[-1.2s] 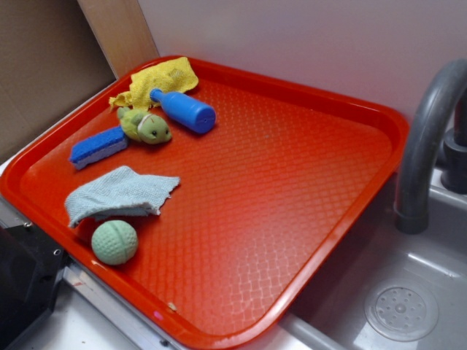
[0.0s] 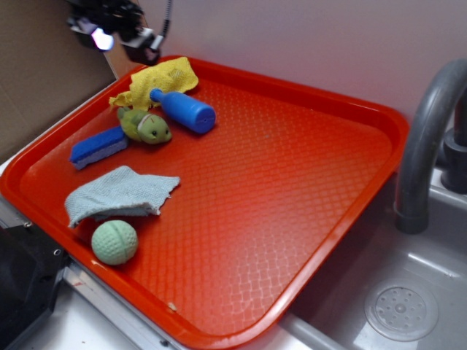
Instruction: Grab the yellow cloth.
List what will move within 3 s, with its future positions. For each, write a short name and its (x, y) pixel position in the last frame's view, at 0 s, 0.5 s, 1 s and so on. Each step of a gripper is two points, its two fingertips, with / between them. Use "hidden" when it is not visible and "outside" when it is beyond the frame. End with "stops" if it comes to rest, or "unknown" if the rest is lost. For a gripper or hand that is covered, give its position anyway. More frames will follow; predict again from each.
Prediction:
yellow cloth: (158, 83) (158, 83) (158, 84) (157, 87) (153, 80) (143, 59) (134, 39)
robot's right gripper: (108, 44)/(146, 55) (127, 52)/(162, 62) (143, 70)/(181, 71) (148, 82)/(179, 85) (161, 92)/(174, 95) (158, 92)/(169, 95) (121, 34)/(132, 36)

